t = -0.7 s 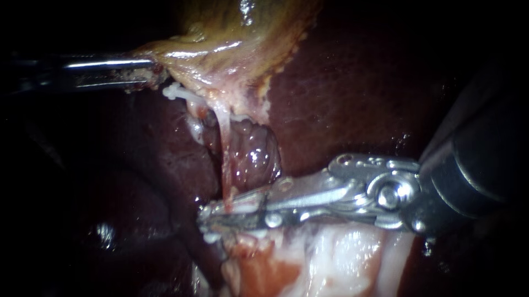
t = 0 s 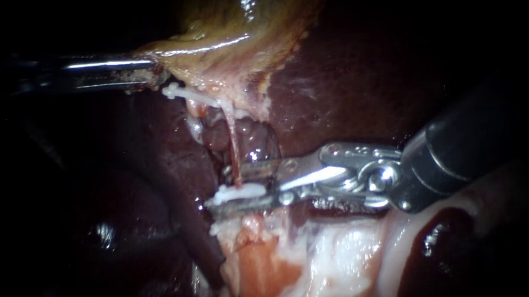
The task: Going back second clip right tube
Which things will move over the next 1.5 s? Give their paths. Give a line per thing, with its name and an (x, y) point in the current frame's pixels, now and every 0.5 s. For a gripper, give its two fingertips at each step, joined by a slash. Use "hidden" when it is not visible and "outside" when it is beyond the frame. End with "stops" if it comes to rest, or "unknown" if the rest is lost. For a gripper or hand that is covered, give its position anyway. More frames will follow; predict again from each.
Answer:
yellow-green gallbladder: (232, 49) (232, 49) (243, 52) (251, 56)
white surgical clip: (237, 194) (243, 191) (247, 195) (255, 198)
left gripper: (160, 64)/(162, 81) (160, 64)/(161, 80) (176, 80)/(177, 97) (201, 101)/(198, 117)
right gripper: (225, 173)/(212, 213) (271, 155)/(268, 205) (309, 140)/(308, 194) (318, 138)/(317, 192)

